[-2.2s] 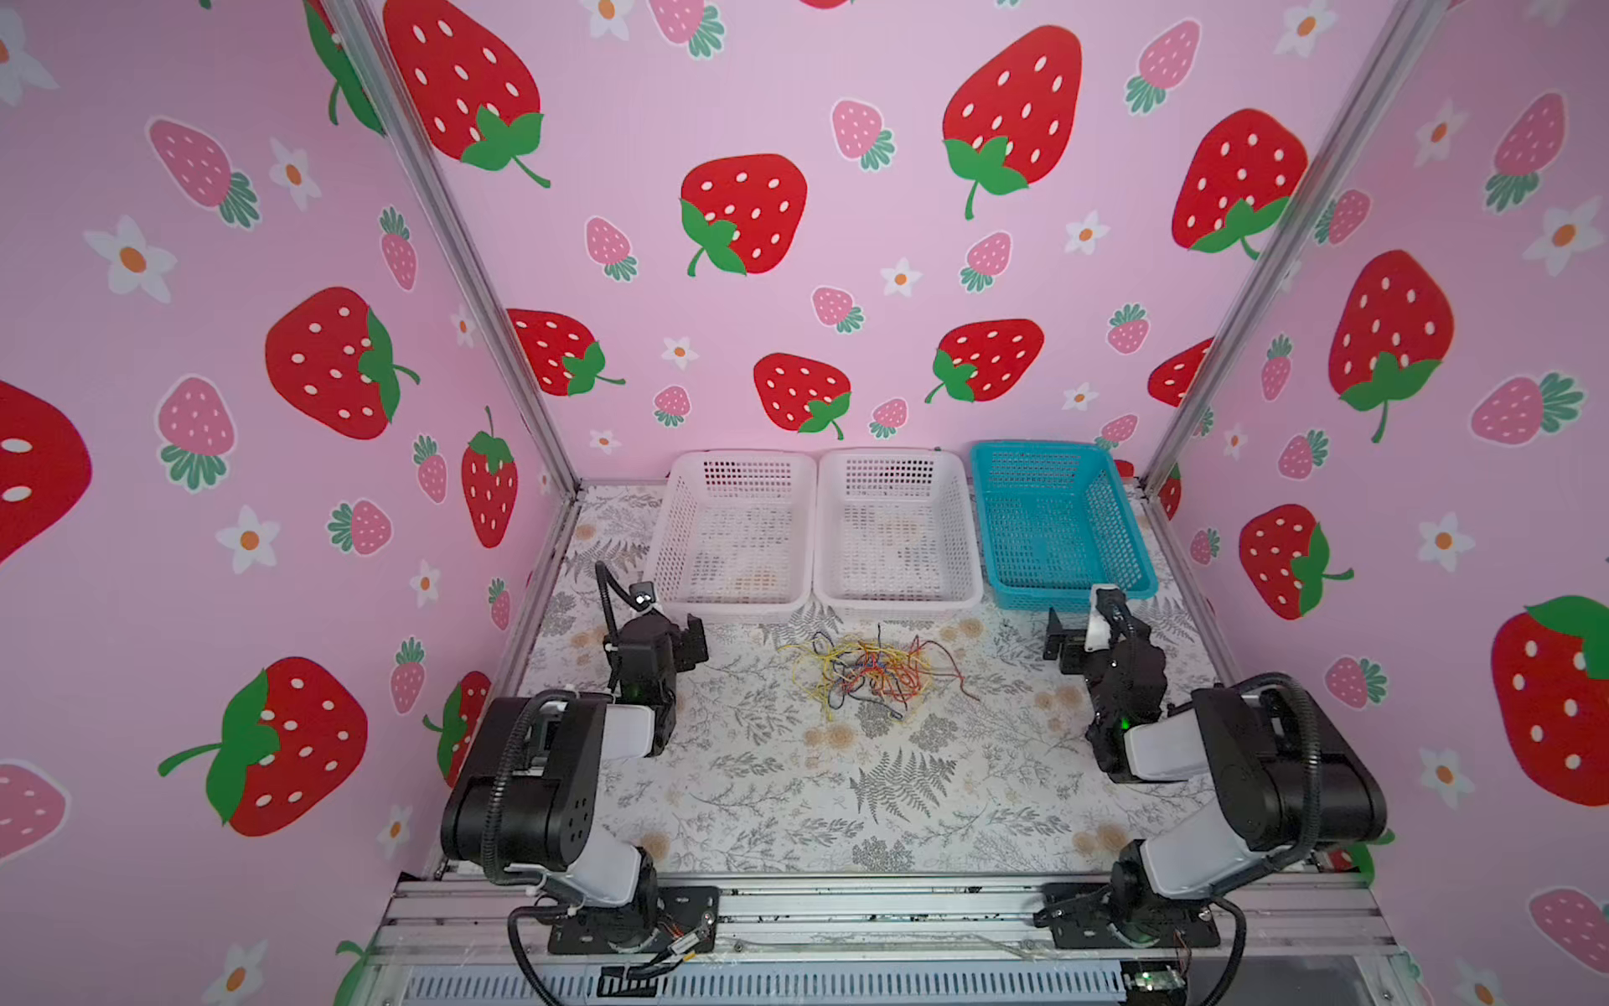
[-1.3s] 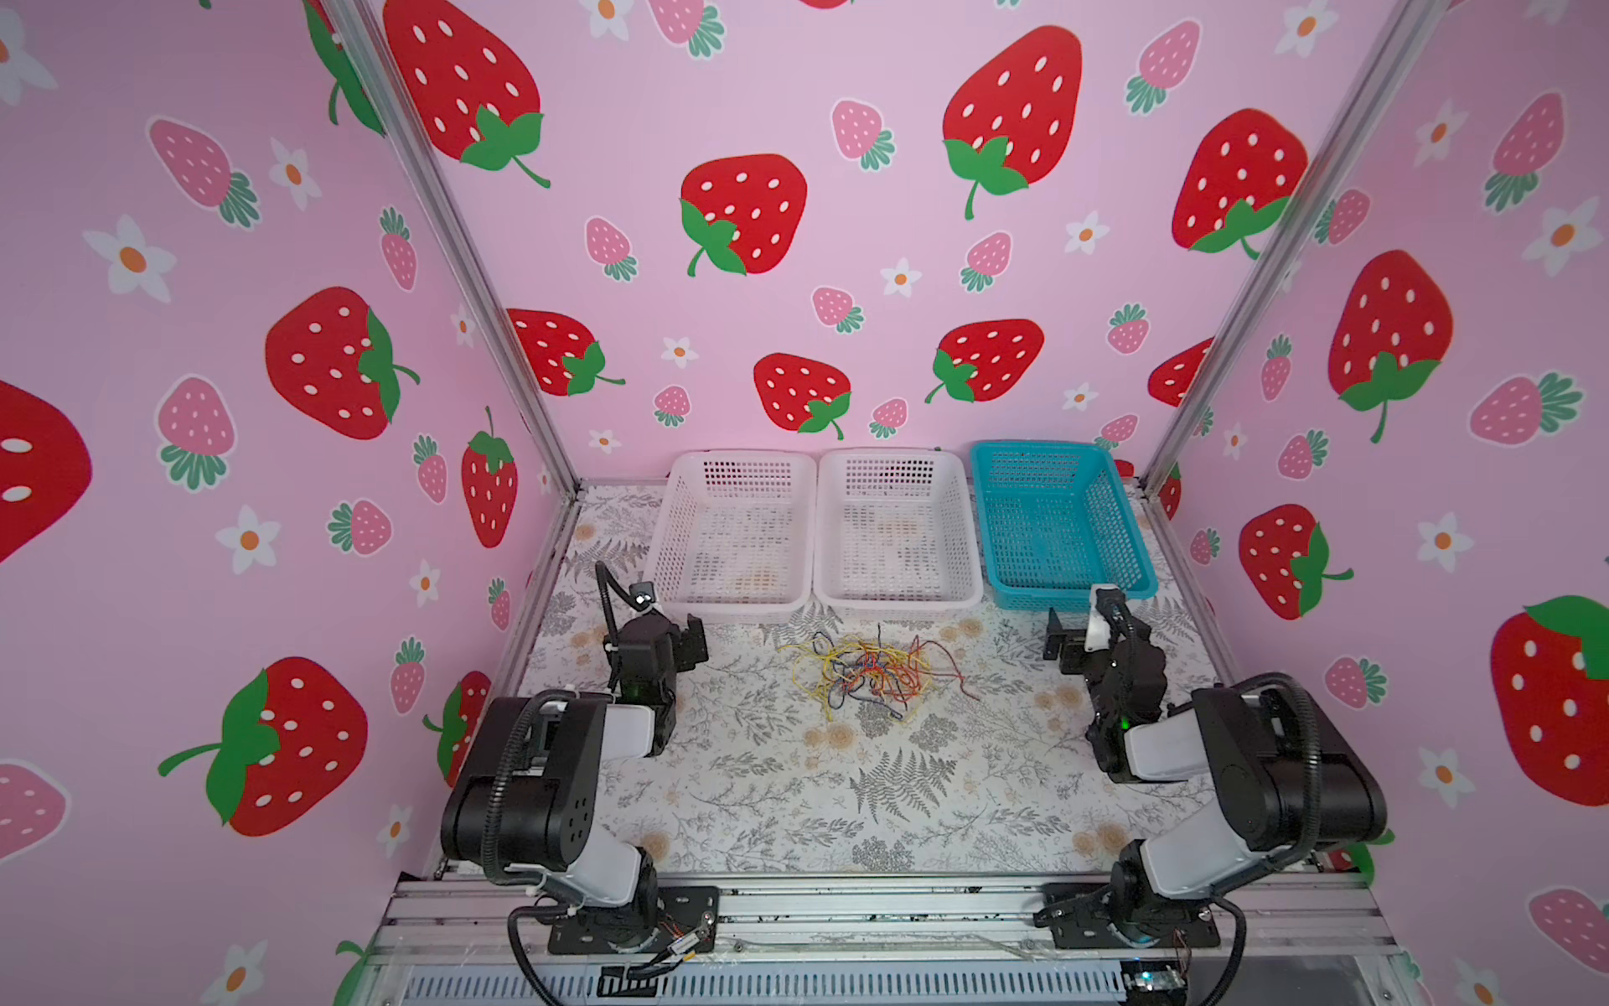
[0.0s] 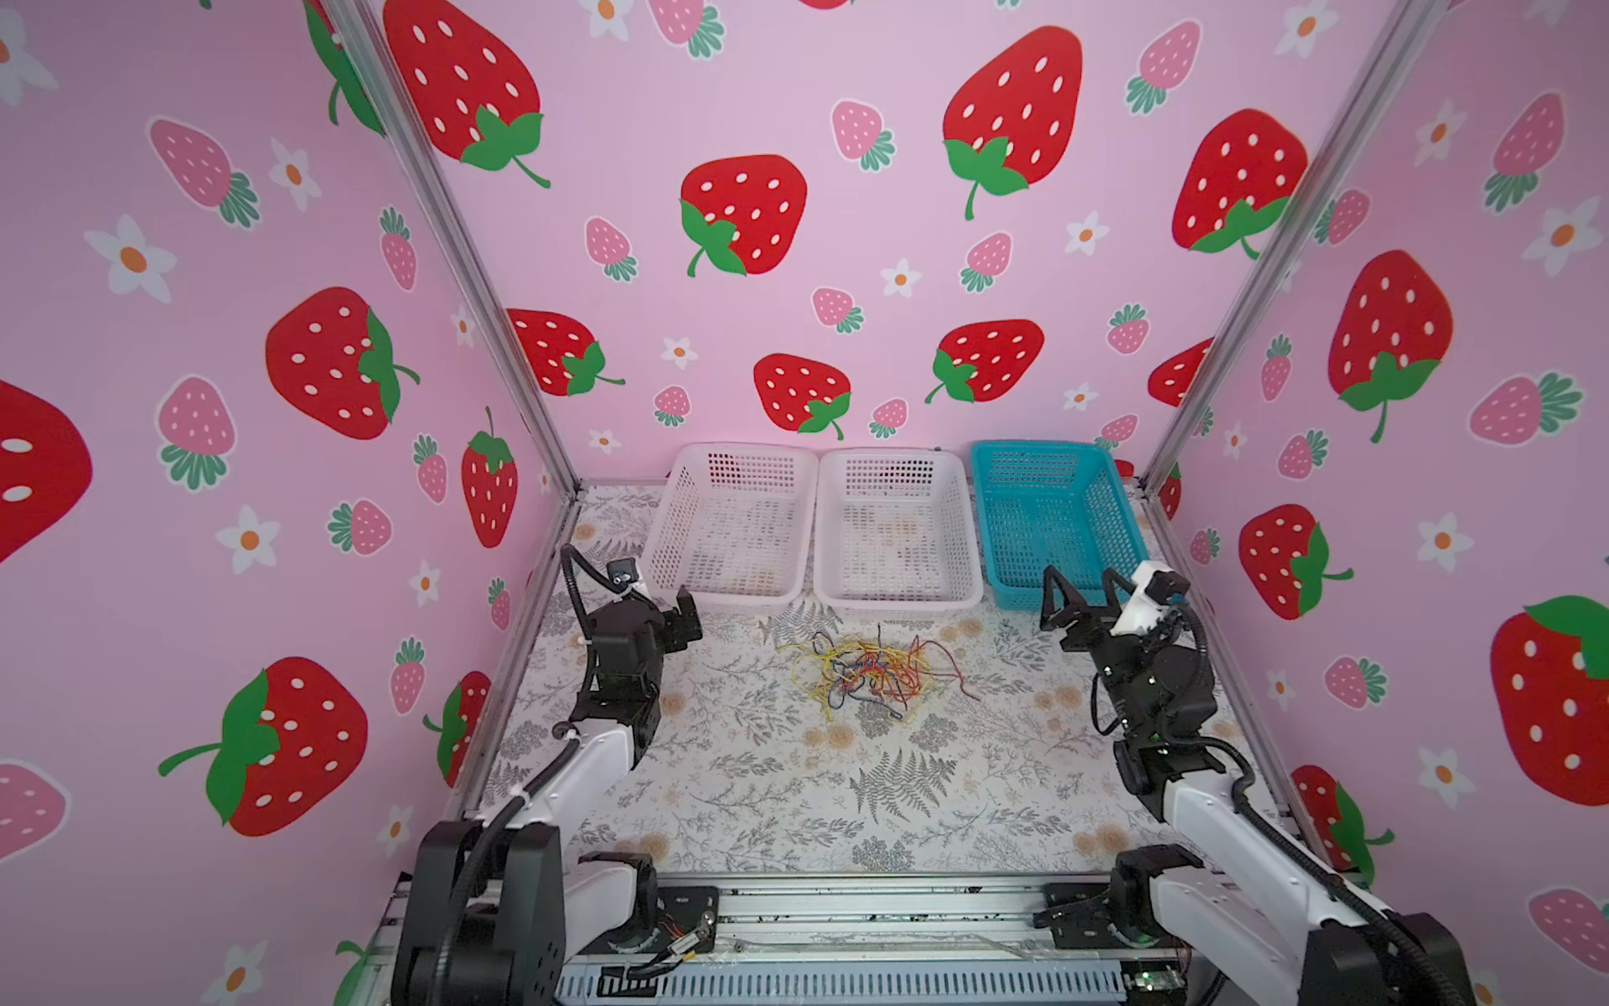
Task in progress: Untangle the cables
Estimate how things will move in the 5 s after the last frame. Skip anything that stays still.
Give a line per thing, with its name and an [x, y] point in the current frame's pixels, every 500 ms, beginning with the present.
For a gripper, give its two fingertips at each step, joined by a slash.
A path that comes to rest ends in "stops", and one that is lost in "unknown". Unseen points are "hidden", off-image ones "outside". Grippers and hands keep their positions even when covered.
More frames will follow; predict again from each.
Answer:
red cable: [900, 669] [900, 669] [893, 669] [883, 667] [874, 670] [866, 675] [861, 679] [854, 692] [850, 694] [849, 701] [846, 710]
red cable: [880, 677] [880, 677] [880, 677] [873, 674] [866, 679] [860, 684] [857, 691] [851, 702] [848, 705] [850, 714] [851, 725]
yellow cable: [862, 664] [862, 664] [860, 664] [853, 662] [847, 663] [842, 666] [839, 670] [837, 677] [836, 682] [840, 691] [839, 699]
blue cable: [860, 679] [860, 679] [860, 679] [853, 674] [844, 673] [836, 672] [831, 676] [827, 687] [827, 695] stops
robot's left gripper: [621, 602]/[683, 591] [623, 606]/[673, 573] [675, 644]/[726, 613] [710, 674]/[759, 647] [730, 697]/[776, 670] [753, 702]/[797, 674] [760, 702]/[803, 675] [795, 689]/[822, 670] [814, 681]/[817, 679] stops
robot's right gripper: [1053, 568]/[1104, 573] [934, 606]/[972, 592] [892, 643]/[916, 632] [887, 665]/[908, 655] [879, 668]/[892, 661] [864, 685]/[879, 676] [868, 686]/[870, 685] [863, 697]/[864, 695] [862, 701]/[863, 699] [873, 690]/[885, 671] [860, 707]/[864, 698]

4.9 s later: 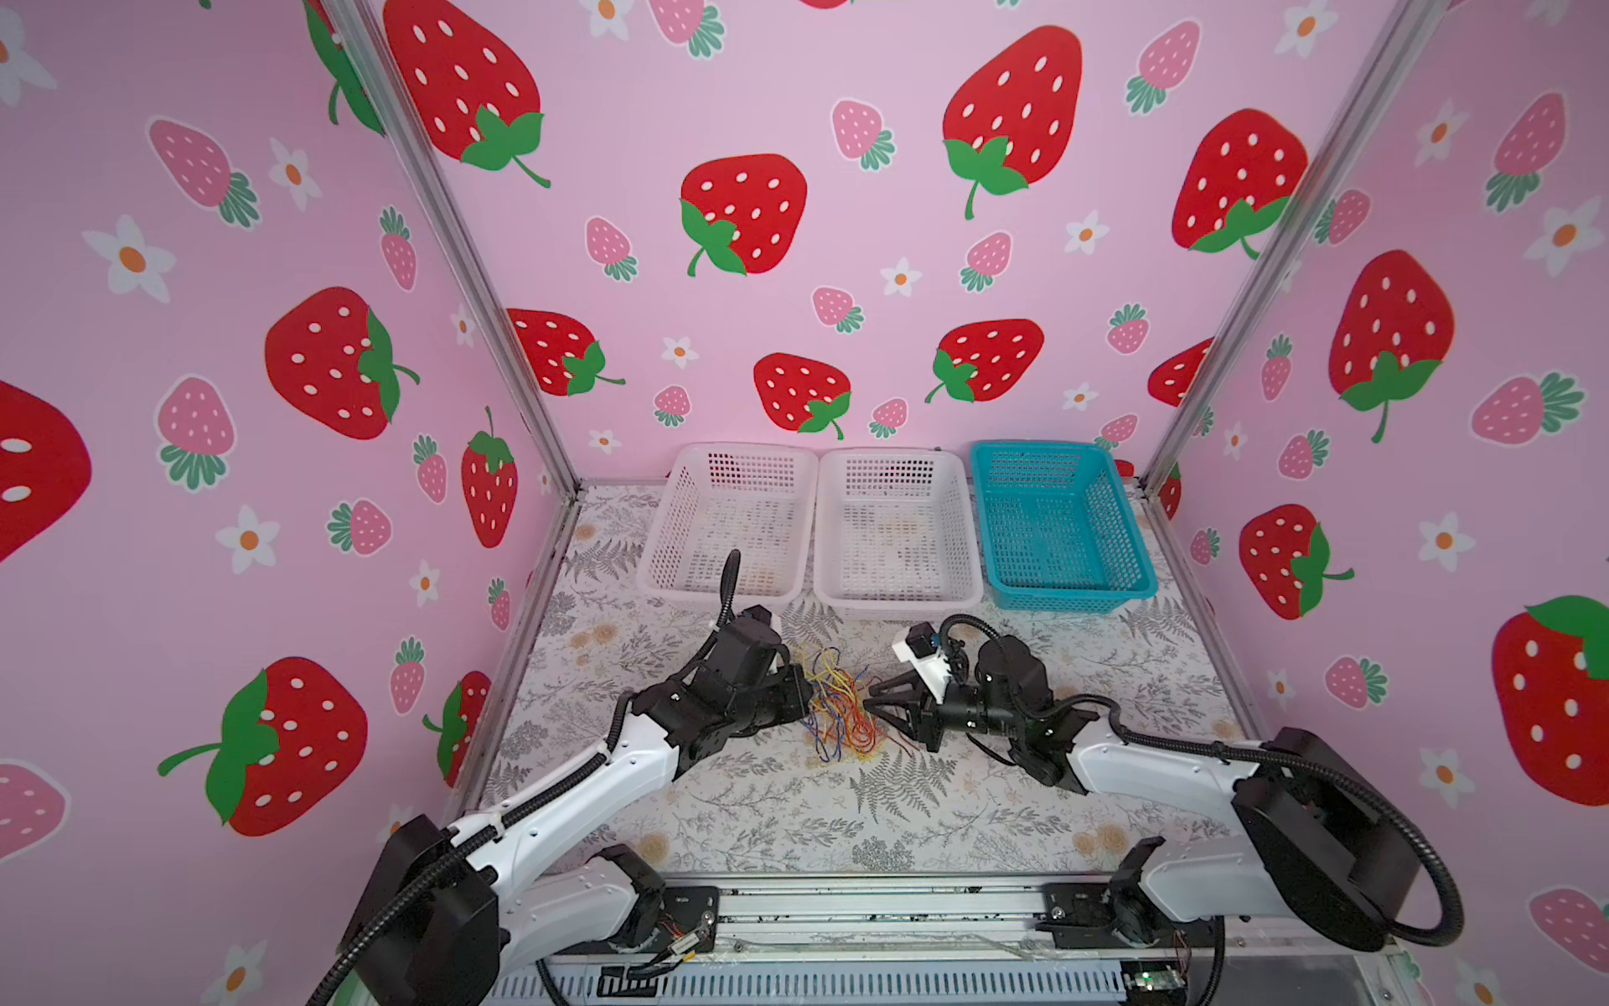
red cable: [847, 709] [841, 711] [834, 710] [832, 711] [829, 712] [823, 706] [820, 704] [820, 704] [847, 693] [876, 676] [910, 653]
red cable: [852, 724] [847, 726] [841, 725] [840, 728] [836, 729] [829, 724] [825, 720] [825, 719] [843, 717] [863, 724] [886, 723]
yellow cable: [840, 699] [832, 698] [822, 695] [820, 698] [818, 697] [813, 691] [806, 687] [803, 689] [813, 685] [823, 695] [839, 695]
robot's left gripper: [808, 691]/[812, 689] [804, 684]/[808, 684] [800, 687]/[804, 686] [791, 694]/[795, 694] [793, 694]/[797, 693] [791, 691]/[794, 690] [782, 689]/[786, 688] [774, 690]/[777, 689] [787, 691]/[790, 690] [784, 701]/[787, 700] [790, 710]/[793, 710]
robot's right gripper: [864, 705]/[869, 695] [849, 704]/[851, 701] [843, 713]/[846, 706] [864, 685]/[864, 685] [839, 728]/[845, 715] [828, 720]/[833, 712] [825, 720]/[831, 712] [828, 707]/[828, 706] [869, 681]/[869, 681] [914, 661]/[914, 661] [964, 634]/[964, 634]

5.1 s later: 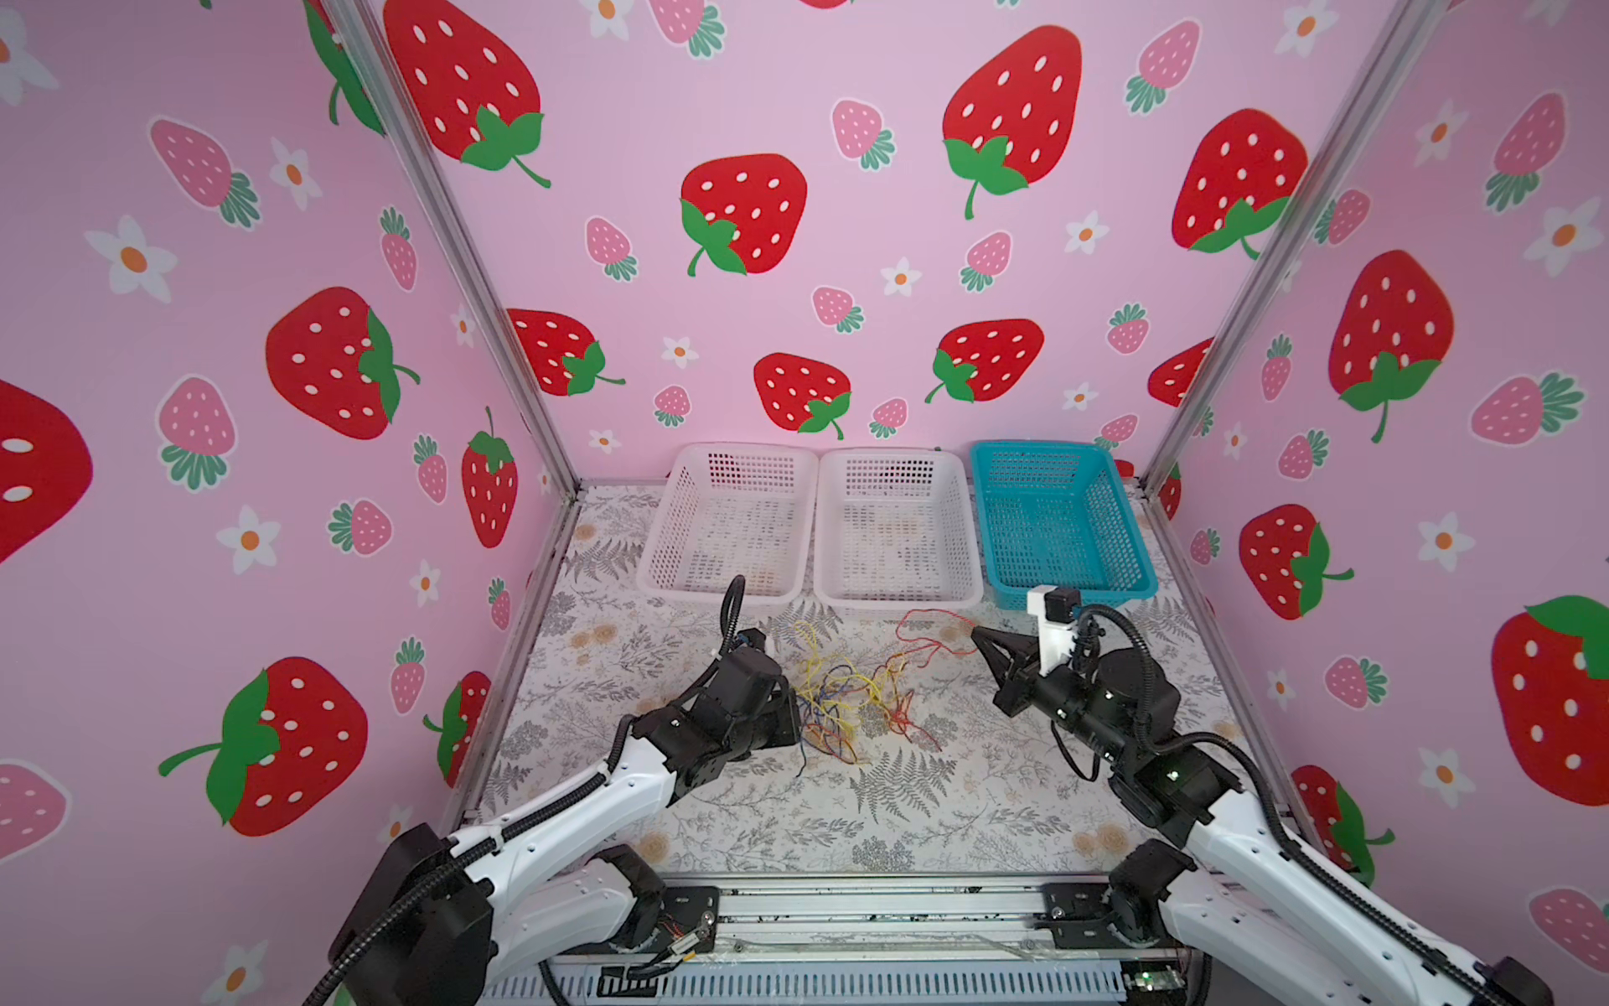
red cable: [920, 646] [902, 660] [883, 666] [933, 608] [981, 560] [977, 569] [997, 567] [1020, 562] [1044, 557] stops
red cable: [893, 722] [900, 733] [907, 749] [915, 761] stops
robot's left gripper: [792, 710]/[795, 710] [800, 706]/[802, 706] [806, 704]/[808, 704] [797, 715]/[800, 715] [793, 719]/[796, 718] [816, 695]/[825, 694] [811, 669]/[839, 668] [785, 652]/[828, 652] [748, 639]/[803, 650] [709, 648]/[766, 661] [701, 653]/[759, 669]
robot's right gripper: [976, 630]/[976, 630] [957, 637]/[957, 637] [918, 665]/[918, 665] [966, 586]/[966, 586] [1024, 570]/[1024, 570] [1023, 577]/[1023, 577] [1054, 554]/[1054, 554] [1124, 543]/[1124, 543] [1095, 524]/[1110, 540] [1022, 512]/[1049, 528] [884, 623]/[910, 614]

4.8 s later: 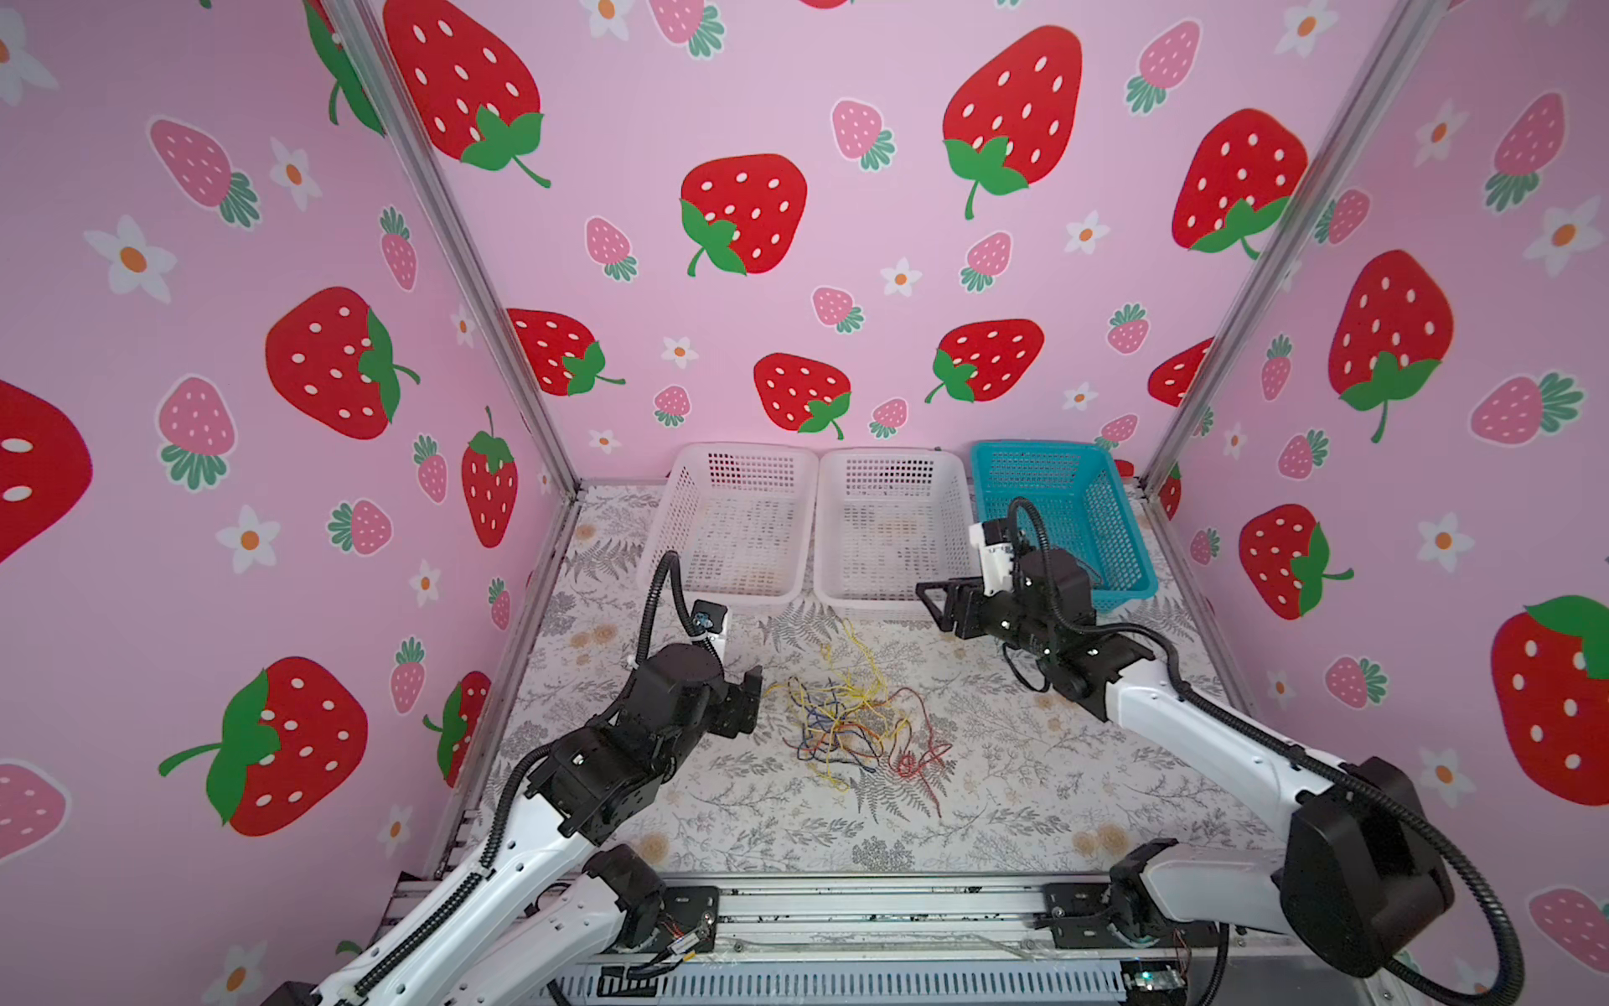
yellow cable: [857, 699] [857, 699] [857, 699] [853, 688] [846, 669] [860, 656] [862, 678] stops
blue cable: [845, 729] [845, 729] [845, 729] [838, 713] [826, 685] [840, 679] [842, 701] stops
robot's left gripper: [701, 656]/[758, 672] [702, 653]/[759, 669] [704, 654]/[761, 671] [708, 655]/[765, 673] [721, 660]/[776, 681] [763, 667]/[809, 693] [770, 674]/[805, 695] [773, 694]/[813, 710] [781, 711]/[809, 716] [791, 725]/[815, 725] [774, 712]/[795, 691]
robot's right gripper: [922, 583]/[949, 583] [859, 659]/[885, 647] [855, 660]/[873, 652] [856, 652]/[857, 652] [858, 640]/[858, 639] [871, 615]/[871, 614] [877, 639]/[877, 638] [883, 646]/[883, 646] [883, 647]/[883, 647] [888, 647]/[889, 646] [906, 651]/[906, 650]

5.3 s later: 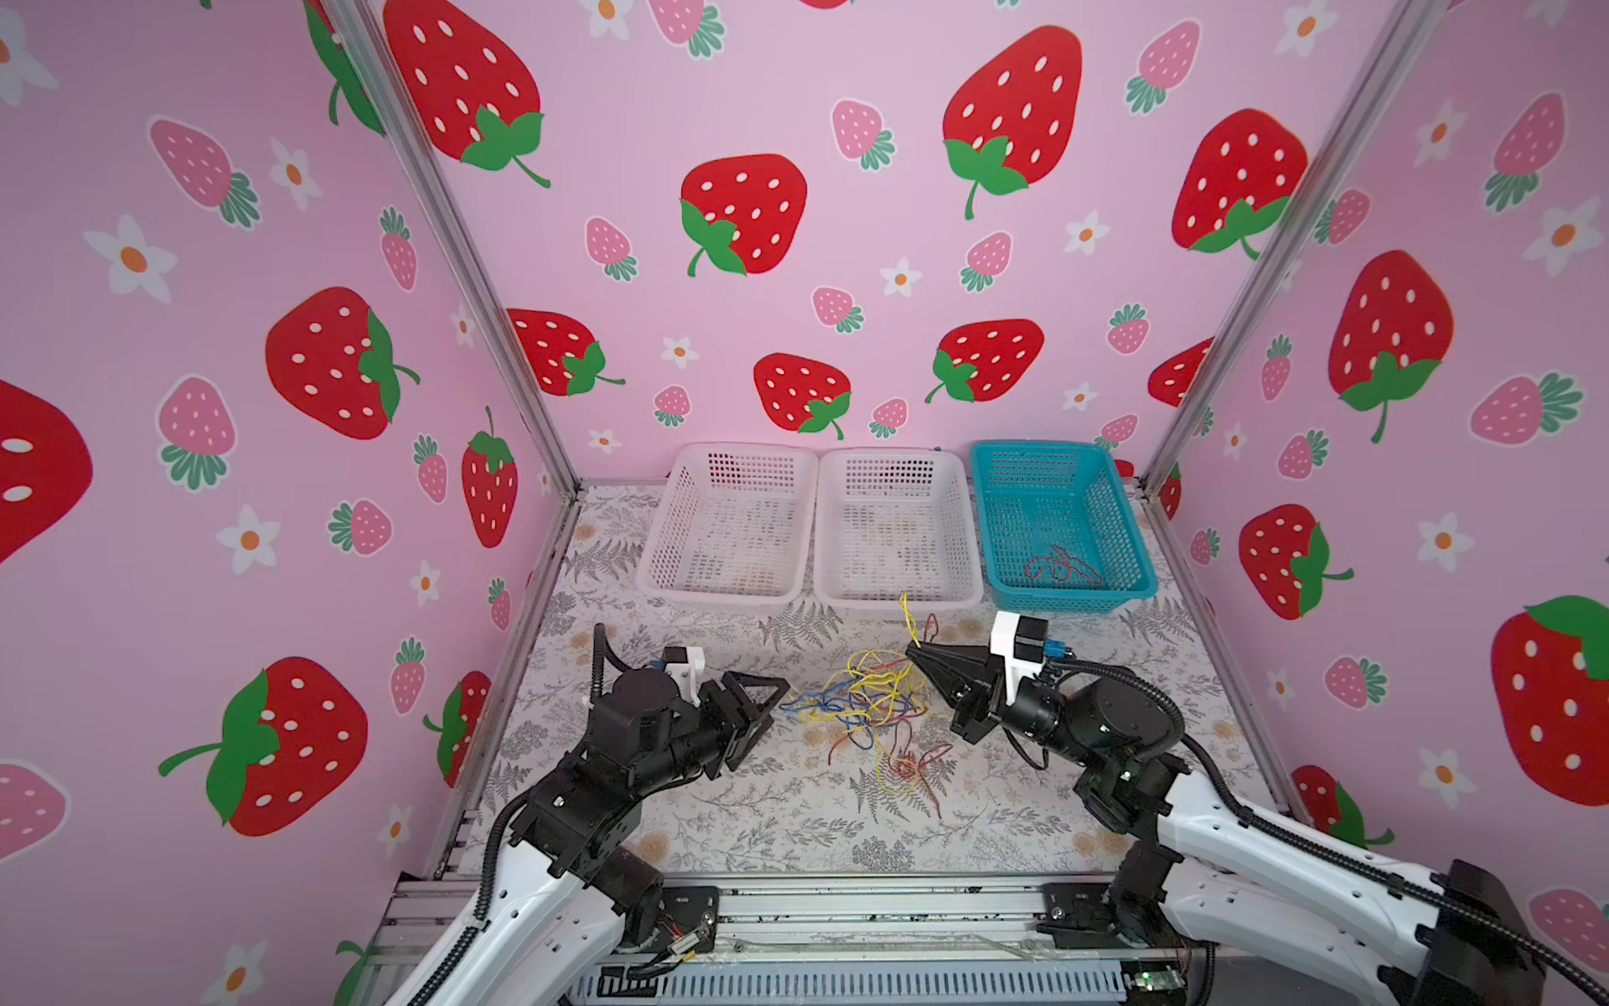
red cable: [918, 765] [918, 765] [918, 765] [918, 765] [913, 766] [903, 769] [893, 772] [880, 787] [880, 787] [881, 787] [896, 778]
yellow cable: [875, 679] [869, 683] [863, 688] [862, 686] [859, 687] [851, 693] [842, 699] [827, 717] [830, 717] [852, 700] [880, 689]
blue cable: [842, 707] [845, 708] [841, 711] [827, 705] [814, 697] [807, 692] [800, 687] [809, 692] [817, 694] stops
robot's left gripper: [772, 715]/[786, 685] [784, 731]/[795, 694] [789, 713]/[795, 690] [792, 701]/[792, 701] [746, 692]/[746, 691] [725, 669]/[726, 668] [757, 676]/[758, 675] [772, 676]/[773, 675] [780, 681]/[781, 681] [779, 685]/[780, 684] [766, 696]/[766, 696]
robot's right gripper: [909, 648]/[909, 647] [903, 646]/[903, 645] [885, 657]/[886, 656] [887, 654]/[888, 653] [943, 641]/[943, 641] [996, 653]/[997, 653] [947, 665]/[963, 660] [878, 698]/[896, 673] [847, 692]/[866, 665] [856, 676]/[856, 676] [938, 640]/[938, 639]

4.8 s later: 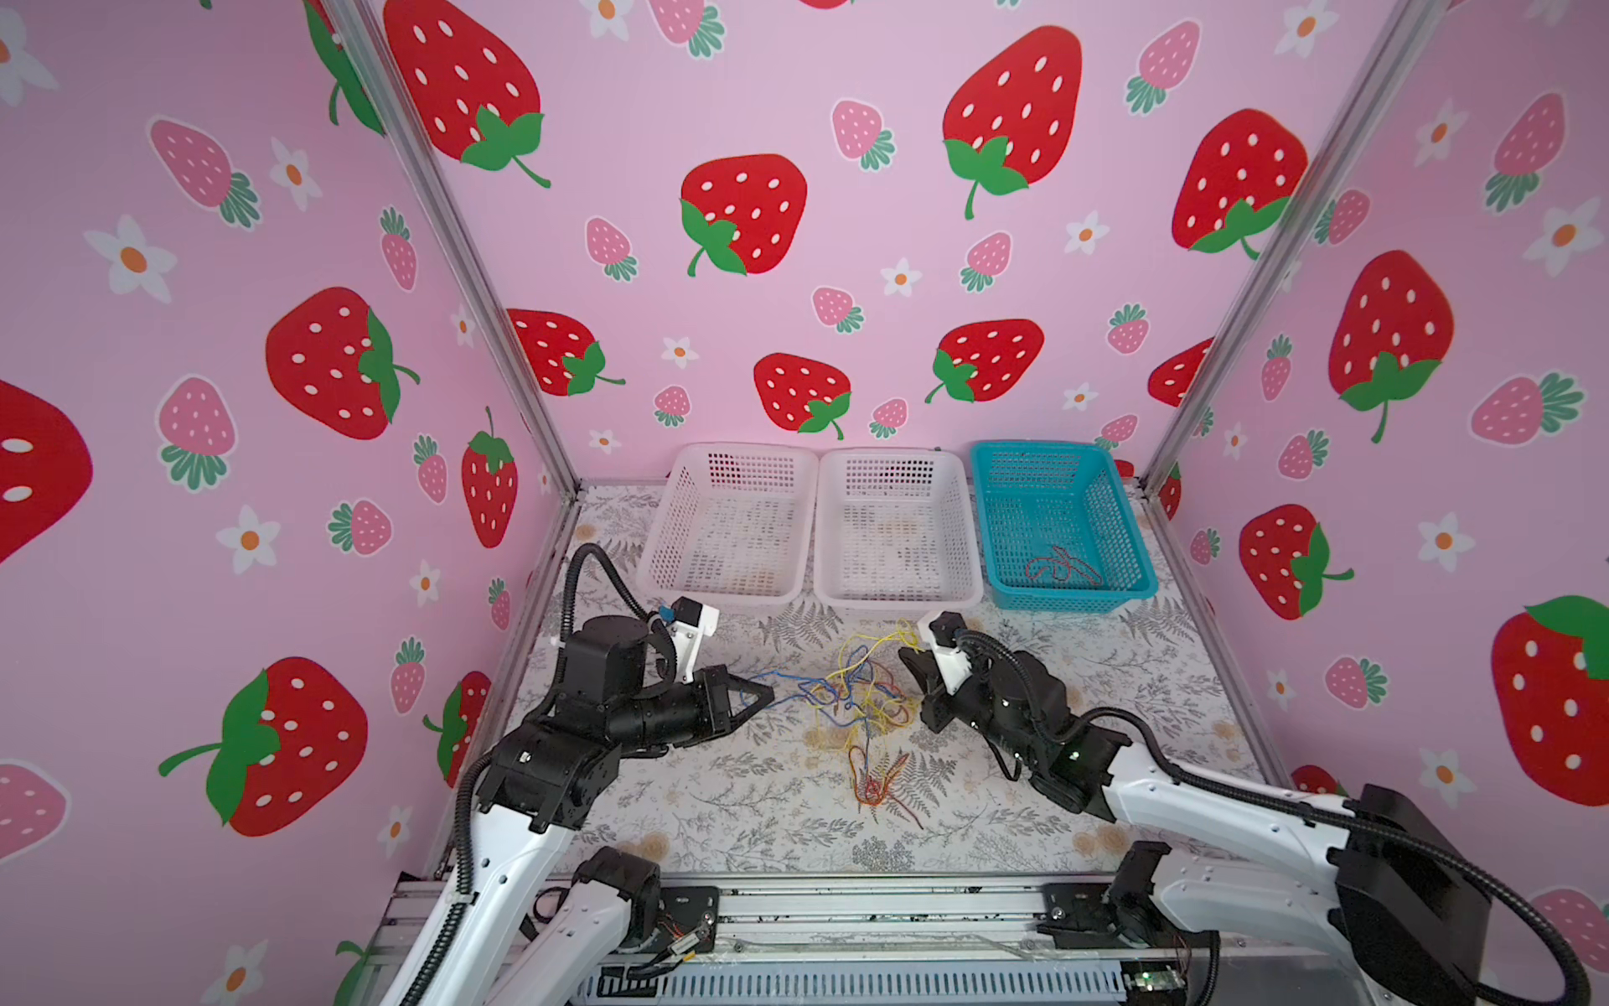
red cable: [882, 787] [916, 764] [913, 763] [902, 767] [901, 767] [901, 767] [904, 767] [904, 766] stops
yellow cable: [865, 689] [903, 689] [890, 684] [873, 679] [890, 681] [903, 687] [911, 701] [913, 695] [902, 677] [902, 681] [932, 679]
blue cable: [827, 697] [831, 686] [835, 695] [837, 704] [839, 692] [842, 687] [847, 695] [859, 705] [875, 723] stops
robot's left gripper: [771, 695]/[772, 695] [764, 699]/[765, 698] [776, 714]/[776, 714] [796, 732]/[797, 732] [800, 753]/[800, 753] [770, 727]/[770, 728] [785, 718]/[786, 718] [814, 732]/[814, 732] [829, 755]/[829, 756] [843, 761]/[843, 761] [816, 767]/[817, 768]
robot's right gripper: [901, 651]/[901, 651] [953, 641]/[953, 640] [900, 656]/[900, 656] [882, 617]/[883, 617] [896, 606]/[896, 606] [955, 635]/[956, 635] [952, 661]/[952, 661] [938, 657]/[938, 657] [927, 625]/[927, 625] [910, 631]/[910, 631] [971, 624]/[971, 624]

